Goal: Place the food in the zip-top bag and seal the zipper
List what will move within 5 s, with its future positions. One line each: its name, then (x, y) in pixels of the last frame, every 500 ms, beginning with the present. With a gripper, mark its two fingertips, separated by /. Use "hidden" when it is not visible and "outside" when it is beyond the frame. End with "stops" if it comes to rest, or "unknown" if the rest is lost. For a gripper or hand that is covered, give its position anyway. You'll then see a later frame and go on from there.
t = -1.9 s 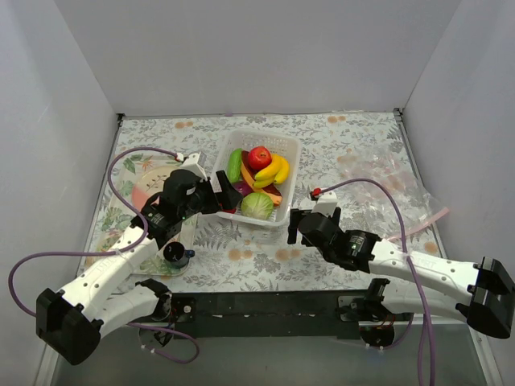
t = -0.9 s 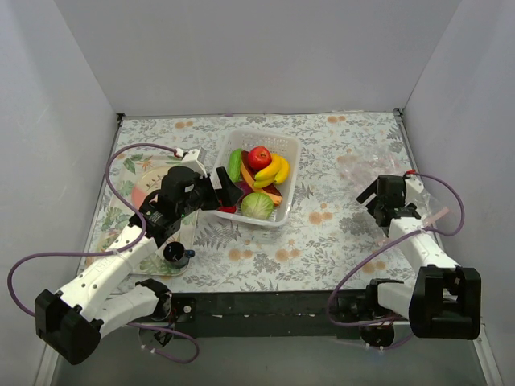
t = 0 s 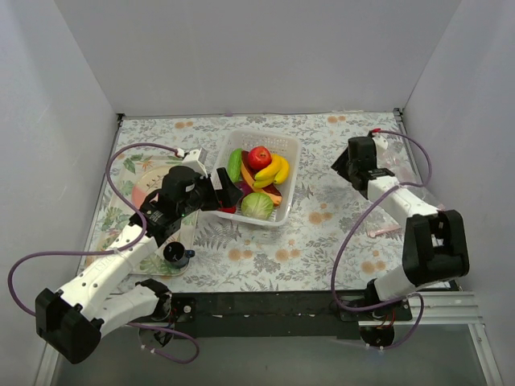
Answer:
clear zip-top bag: (389, 187) (384, 187) (384, 186) (375, 170) (374, 168) (373, 168) (373, 168) (375, 166) (382, 155) (336, 154) (326, 166)
robot's left gripper: (217, 194)/(243, 192) (223, 199)/(248, 198) (226, 203)/(250, 201) (226, 202)/(251, 200) (233, 190)/(257, 188) (233, 193)/(257, 192) (232, 196)/(256, 194) (233, 195)/(257, 192) (238, 189)/(262, 187) (286, 176)/(305, 179) (302, 165)/(321, 169)
robot's right gripper: (338, 164)/(347, 171) (387, 199)/(404, 219) (403, 205)/(417, 226) (409, 208)/(409, 208) (413, 166)/(421, 172) (394, 199)/(403, 211) (397, 192)/(403, 201) (397, 194)/(397, 194) (406, 152)/(406, 152) (344, 139)/(344, 139) (326, 151)/(326, 151)

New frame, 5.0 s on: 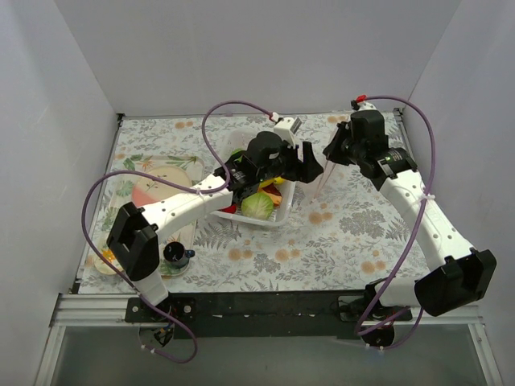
clear zip-top bag: (326, 167) (327, 168) (327, 168) (326, 168) (327, 167) (328, 167) (330, 164) (331, 161) (335, 160) (342, 161) (363, 157)
robot's left gripper: (304, 165)/(323, 169) (307, 164)/(327, 170) (309, 166)/(325, 171) (304, 163)/(323, 169) (310, 159)/(317, 162) (314, 161)/(316, 161) (317, 162)/(319, 162) (317, 162)/(319, 162) (318, 160)/(319, 160) (317, 160)/(319, 161) (322, 155)/(324, 155)
robot's right gripper: (325, 151)/(325, 151) (323, 149)/(323, 149) (323, 149)/(323, 149) (321, 150)/(321, 150) (319, 148)/(319, 148) (316, 144)/(325, 147) (319, 134)/(337, 140) (340, 143)/(358, 149) (332, 154)/(347, 160) (335, 166)/(343, 170) (364, 122)/(364, 122)

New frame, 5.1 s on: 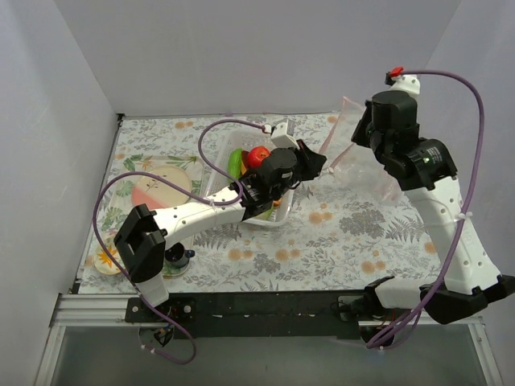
clear zip-top bag: (365, 156) (359, 189) (349, 181) (344, 179) stops
robot's left gripper: (323, 157)/(324, 156) (305, 179)/(313, 177) (244, 164)/(259, 158) (235, 169)/(246, 165) (230, 184)/(250, 179) (241, 164)/(250, 159) (236, 176)/(251, 166) (235, 178)/(252, 167) (240, 175)/(241, 174) (238, 175)/(240, 174) (236, 169)/(238, 168)
robot's right gripper: (360, 126)/(360, 126) (333, 178)/(333, 178) (322, 169)/(322, 169) (316, 169)/(316, 169) (315, 168)/(315, 168) stops

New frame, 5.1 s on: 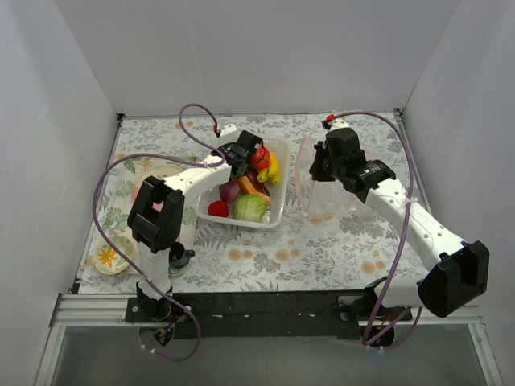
clear zip-top bag: (340, 179) (340, 179) (335, 182) (331, 183) (326, 182) (320, 181) (314, 181) (315, 175) (318, 153) (306, 148) (302, 150)
red and orange meat slab: (250, 179) (249, 177) (245, 158) (238, 135) (242, 122) (255, 123) (263, 125) (276, 132) (295, 148) (300, 170) (295, 173)
yellow bananas: (269, 167) (268, 168) (268, 166) (263, 169) (259, 174) (259, 175) (259, 175) (257, 174) (257, 172) (259, 176) (259, 176)
large red apple: (258, 158) (260, 157) (262, 154) (252, 164) (242, 173) hidden hidden hidden (242, 175) hidden (242, 176)
robot's left gripper: (236, 168)/(238, 167) (233, 167)/(236, 166) (229, 151)/(231, 150) (224, 134)/(226, 133) (220, 119)/(223, 118) (239, 119)/(242, 118) (250, 126)/(253, 124) (264, 134)/(267, 133) (273, 146)/(291, 142) (259, 135)/(270, 131) (256, 139)/(274, 133)
robot's right gripper: (311, 170)/(311, 170) (310, 170)/(310, 170) (305, 174)/(305, 174) (300, 177)/(300, 177) (295, 169)/(295, 169) (290, 166)/(290, 166) (290, 155)/(290, 155) (290, 144)/(290, 144) (301, 126)/(301, 126) (308, 123)/(308, 123) (307, 127)/(307, 127)

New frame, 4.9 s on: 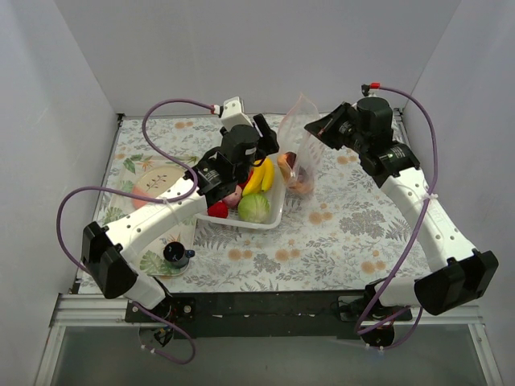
clear zip-top bag: (302, 150) (301, 150) (318, 146) (327, 159) (323, 179) (323, 180) (322, 181) (322, 181) (321, 180) (318, 175) (319, 173)
red and orange meat slab: (295, 173) (295, 174) (311, 172) (335, 179) (331, 193) (330, 195) (329, 195) (329, 195) (328, 195) (324, 191) (321, 188)
green cabbage: (253, 208) (253, 208) (253, 208) (253, 208) (254, 208) (255, 209) (257, 209) (258, 209) (257, 200) (267, 164) (285, 166)
robot's left gripper: (254, 138)/(273, 132) (262, 139)/(278, 135) (298, 136)/(300, 136) (281, 167)/(298, 165) (232, 177)/(262, 171) (232, 201)/(262, 199) (238, 204)/(267, 202) (241, 207)/(270, 206) (245, 196)/(256, 196) (254, 161)/(267, 159) (273, 164)/(290, 159)
robot's right gripper: (307, 126)/(307, 126) (306, 128)/(306, 128) (333, 125)/(333, 125) (319, 144)/(319, 144) (299, 164)/(299, 164) (297, 166)/(297, 166) (296, 167)/(296, 167) (295, 168)/(295, 168) (294, 167)/(294, 167) (292, 159)/(292, 159) (292, 151)/(292, 151)

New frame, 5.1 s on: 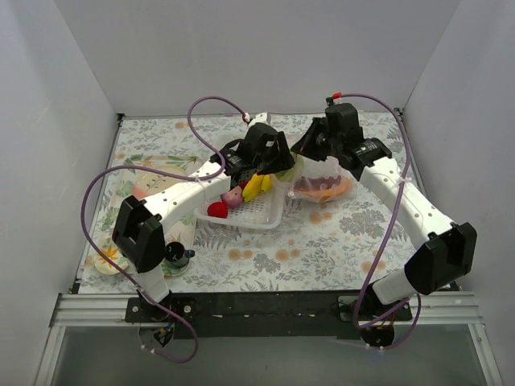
clear zip-top bag: (319, 173) (304, 162) (308, 157) (312, 162) (314, 178) (319, 179) (325, 183) (331, 184) stops
red and orange meat slab: (321, 188) (305, 173) (304, 176) (310, 185) (312, 196) (321, 202) (328, 204) (339, 206) stops
green cabbage: (287, 166) (296, 162) (309, 160) (317, 169) (328, 182) (334, 183) (344, 183) (352, 185) stops
yellow bananas: (257, 181) (258, 180) (258, 179) (258, 179) (258, 179) (258, 179) (258, 179) (260, 178) (261, 176) (252, 174) (253, 144)
large red apple: (241, 177) (241, 177) (241, 176) (241, 175) (241, 175) (241, 175) (241, 175) (239, 184) (233, 198) (224, 188) (224, 187)
purple onion: (232, 195) (232, 195) (232, 195) (232, 195) (232, 195) (232, 195) (232, 195) (241, 201) (257, 210) stops
robot's left gripper: (276, 165)/(293, 161) (278, 159)/(304, 153) (278, 148)/(305, 142) (254, 147)/(278, 143) (254, 160)/(278, 159) (268, 167)/(279, 167) (254, 166)/(274, 162) (251, 158)/(271, 154) (252, 165)/(267, 161) (253, 163)/(262, 161) (257, 131)/(266, 130)
robot's right gripper: (292, 149)/(292, 149) (295, 133)/(295, 133) (316, 128)/(316, 128) (330, 121)/(330, 121) (331, 140)/(331, 140) (307, 148)/(307, 148) (316, 160)/(316, 160) (327, 162)/(327, 162) (325, 165)/(325, 165) (324, 167)/(324, 167) (317, 163)/(317, 163)

